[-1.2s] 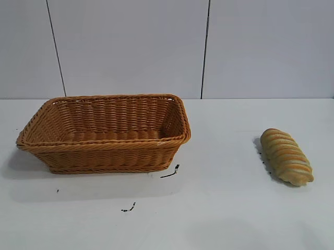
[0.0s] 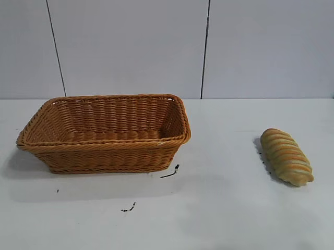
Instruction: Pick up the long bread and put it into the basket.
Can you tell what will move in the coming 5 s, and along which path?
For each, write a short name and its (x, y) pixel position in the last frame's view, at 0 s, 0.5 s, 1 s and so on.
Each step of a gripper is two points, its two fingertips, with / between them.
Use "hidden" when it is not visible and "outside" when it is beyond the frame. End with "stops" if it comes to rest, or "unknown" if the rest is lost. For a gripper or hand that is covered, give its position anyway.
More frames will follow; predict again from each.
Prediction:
long ridged bread loaf: (287, 157) (287, 157) (287, 157) (287, 157) (287, 157) (288, 136) (281, 79) (225, 45) (154, 67) (110, 105) (103, 126)
black two-finger gripper: outside outside (291, 106)/(332, 105) (269, 133)/(317, 132) (259, 159)/(305, 158) (274, 135)/(299, 132) (269, 79)/(291, 75) (214, 48)/(232, 41) (146, 73)/(158, 65) (106, 116)/(115, 108) (101, 127)/(110, 118)

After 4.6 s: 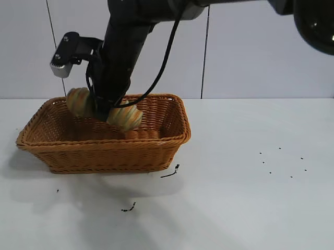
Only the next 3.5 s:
long ridged bread loaf: (104, 110) (102, 128) (101, 141) stops
black two-finger gripper: (101, 121)/(110, 113) (101, 127)/(110, 119) (115, 125)/(129, 117) (175, 96)/(201, 90) (235, 67)/(273, 63) outside outside outside

